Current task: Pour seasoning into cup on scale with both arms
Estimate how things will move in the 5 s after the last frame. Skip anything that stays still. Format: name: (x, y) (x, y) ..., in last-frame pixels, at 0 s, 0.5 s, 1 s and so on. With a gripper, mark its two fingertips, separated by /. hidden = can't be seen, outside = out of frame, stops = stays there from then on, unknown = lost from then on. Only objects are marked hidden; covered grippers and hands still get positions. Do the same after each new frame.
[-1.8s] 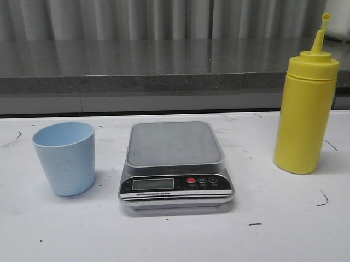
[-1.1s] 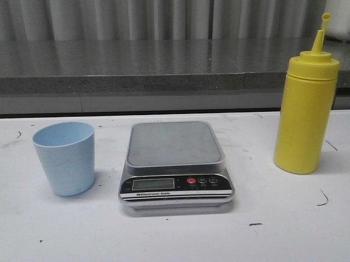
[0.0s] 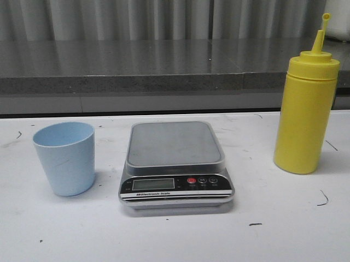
light blue cup: (66, 158) (66, 158) (66, 158) (66, 158) (65, 157) (63, 155) (71, 151) (113, 135) (156, 120) (173, 113) (173, 113)
robot's left gripper: outside outside outside outside (69, 113)/(102, 122) (79, 161)/(102, 172) (85, 151)/(86, 152) (165, 100)/(167, 101) (188, 117)/(190, 118) (177, 93)/(201, 102) (153, 33)/(153, 34)

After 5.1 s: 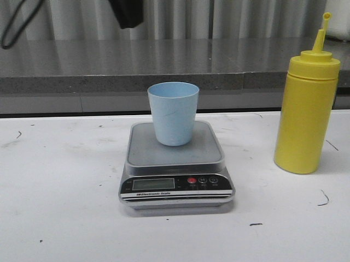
yellow squeeze bottle: (306, 109) (306, 109) (306, 109) (306, 109) (306, 109) (306, 109) (306, 109) (306, 109) (306, 109) (307, 98) (303, 81)
robot's left gripper: (128, 24)/(128, 24) outside outside stops
robot's right gripper: outside outside outside outside outside (338, 49)/outside (315, 119)/outside (287, 130)/(329, 131) (275, 131)/(314, 133) (277, 135)/(310, 136) (281, 99)/(315, 86)

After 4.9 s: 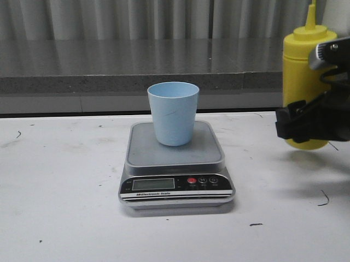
yellow squeeze bottle: (308, 85) (289, 69) (270, 53) (261, 39) (298, 35) (312, 37) (315, 36) (310, 68) (303, 98) (294, 100) (294, 104)
robot's right gripper: (280, 117)/(313, 110) (273, 78)/(295, 50) (263, 72)/(271, 40) (268, 66)/(283, 37) (271, 64)/(303, 58) (287, 67)/(323, 65) (274, 57)/(313, 59) (280, 93)/(318, 92) (274, 125)/(310, 122) (265, 123)/(299, 123) (264, 129)/(299, 128)

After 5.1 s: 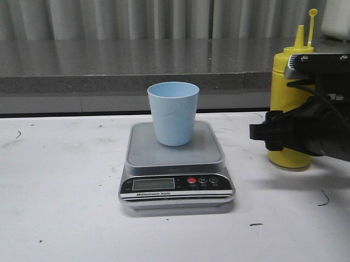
yellow squeeze bottle: (294, 104) (305, 108) stops
robot's right gripper: (264, 129)/(299, 128) (270, 124)/(312, 125) (270, 123)/(313, 124) (273, 121)/(317, 122) (282, 148)/(327, 144) (305, 135)/(341, 131) outside outside stops

